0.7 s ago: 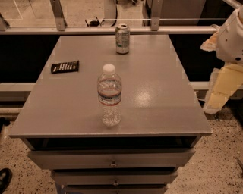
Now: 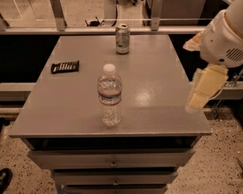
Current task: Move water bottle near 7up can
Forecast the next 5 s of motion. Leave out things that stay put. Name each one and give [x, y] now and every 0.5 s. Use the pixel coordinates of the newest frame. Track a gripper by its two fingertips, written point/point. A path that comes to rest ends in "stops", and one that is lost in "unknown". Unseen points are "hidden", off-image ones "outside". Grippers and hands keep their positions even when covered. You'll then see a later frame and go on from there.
clear plastic water bottle: [110, 96] [110, 96] [110, 96] [110, 96] [109, 97] [111, 92] [122, 78] [132, 63] [139, 55] [145, 47] [153, 33]
robot gripper with yellow fingers: [189, 110]/[184, 47] [160, 110]/[159, 48] [130, 109]/[134, 50] [113, 110]/[120, 54] [101, 108]/[109, 65] [98, 99]/[107, 69] [109, 82]/[118, 55] [120, 65]/[129, 40] [127, 57]/[136, 32] [133, 49]/[142, 25] [143, 34]/[151, 12]

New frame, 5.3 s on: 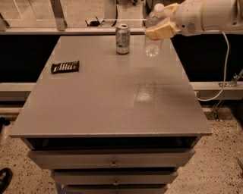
clear plastic water bottle: [155, 31] [151, 31] [145, 31] [142, 32] [139, 33] [138, 33] [136, 34] [135, 34] [137, 33] stops
robot gripper with yellow fingers: [145, 32]/[153, 13] [143, 32]/[151, 16] [137, 30]/[144, 17] [134, 30]/[141, 17] [132, 30]/[139, 17] [129, 33]/[136, 18] [127, 37]/[134, 19] [126, 40]/[133, 19] [128, 44]/[136, 19] [133, 42]/[143, 17] [143, 39]/[155, 13]

